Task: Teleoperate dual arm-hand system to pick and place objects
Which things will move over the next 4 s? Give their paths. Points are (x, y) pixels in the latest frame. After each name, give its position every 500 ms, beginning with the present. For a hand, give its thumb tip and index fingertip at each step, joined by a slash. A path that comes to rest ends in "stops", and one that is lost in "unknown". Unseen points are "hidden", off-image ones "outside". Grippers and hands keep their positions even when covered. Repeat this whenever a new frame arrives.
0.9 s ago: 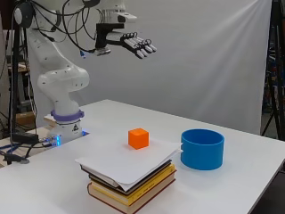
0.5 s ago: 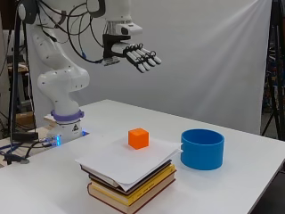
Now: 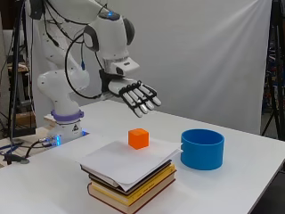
orange cube: (138, 139) (138, 139) (144, 125) (149, 111) (178, 88) (200, 101) hidden hidden hidden
blue cylindrical container: (202, 149) (202, 149) (202, 149) (202, 149) (202, 149) (202, 149) (218, 157) (245, 170) (261, 178)
five-fingered robot hand: (149, 94)/(159, 104) (141, 117)/(149, 127) (143, 110)/(151, 118) (145, 103)/(152, 109) (174, 84)/(182, 86) (196, 96)/(206, 98) (198, 103)/(209, 108) (196, 88)/(207, 94) (195, 79)/(207, 86)

